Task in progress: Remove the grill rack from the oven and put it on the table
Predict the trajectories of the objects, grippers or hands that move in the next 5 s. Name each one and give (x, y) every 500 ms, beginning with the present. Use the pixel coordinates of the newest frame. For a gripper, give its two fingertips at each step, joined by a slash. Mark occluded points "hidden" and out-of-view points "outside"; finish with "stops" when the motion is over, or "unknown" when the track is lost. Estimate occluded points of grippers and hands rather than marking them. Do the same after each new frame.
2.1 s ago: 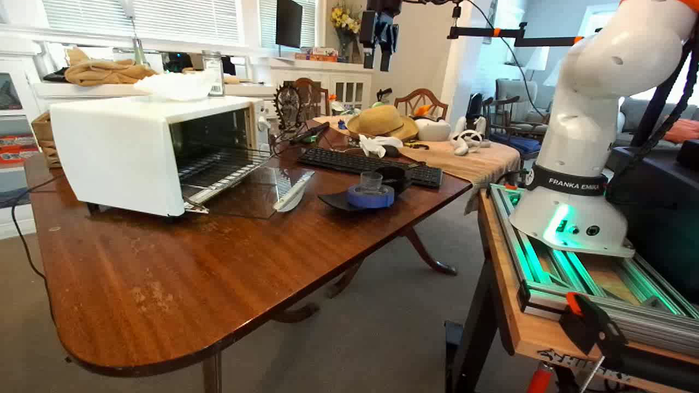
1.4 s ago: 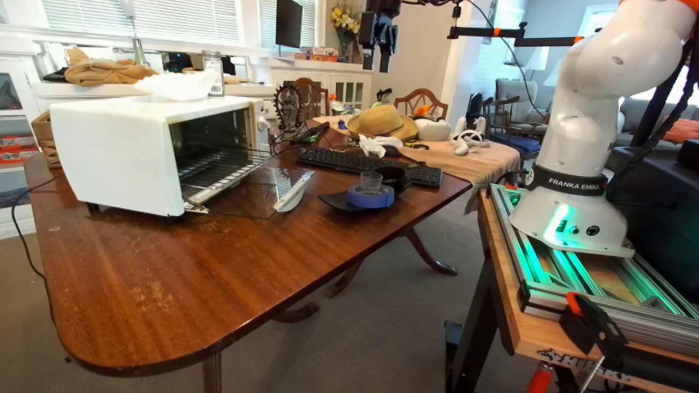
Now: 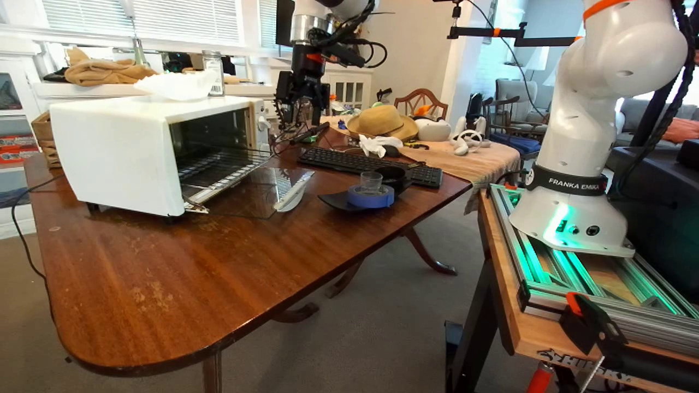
gripper: (315, 126)/(290, 124) (310, 130)/(286, 130) (279, 148)/(258, 156) (251, 154)/(226, 162) (264, 157)/(240, 167) (263, 156)/(241, 167) (253, 164)/(230, 178) (250, 165)/(229, 180) (246, 170)/(231, 182) (245, 176)/(233, 185) (248, 178)/(235, 186)

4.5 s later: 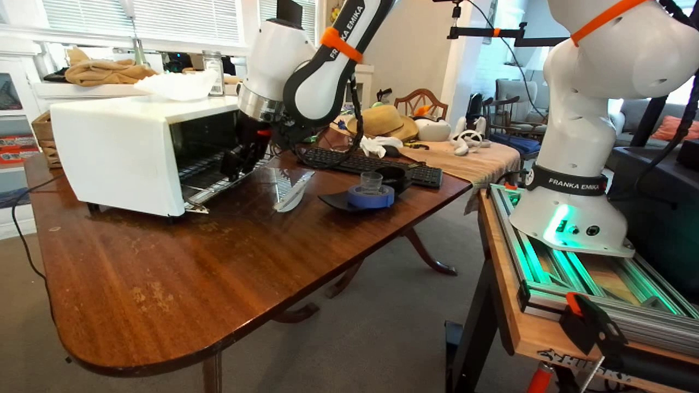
wire grill rack: (212, 171) (219, 174) (226, 176) (235, 180) (244, 183) (253, 187) (260, 190) (262, 191) (263, 191) (264, 192) (271, 195)
glass spice jar: (213, 73) (215, 74) (217, 74) (220, 75) (223, 75) stops
gripper: (245, 176)/(233, 185) (248, 178)/(236, 186) (260, 184)/(248, 192) (270, 189)/(258, 197) (280, 192)/(268, 199) (289, 198)/(276, 205) (301, 201)/(287, 210) (302, 203)/(289, 212) (302, 202)/(288, 211) (303, 202)/(289, 211) (319, 200)/(307, 214)

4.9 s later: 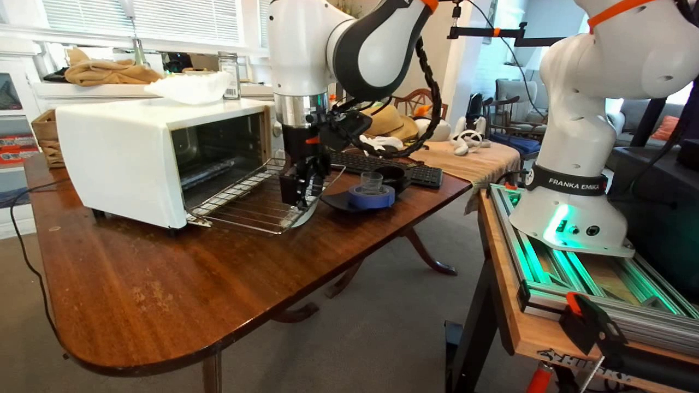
wire grill rack: (269, 194) (288, 197) (308, 200) (306, 158) (311, 129) (326, 131) (337, 133) (349, 139) (369, 141) (379, 140) (370, 146)
gripper: (316, 200)/(304, 213) (339, 210)/(326, 225) (361, 208)/(348, 221) (360, 169)/(345, 176) (355, 151)/(337, 153) (359, 147)/(341, 146) (363, 148)/(344, 145) (370, 149)/(351, 147) (388, 148)/(370, 145) (394, 140)/(377, 137) (384, 147)/(367, 145)

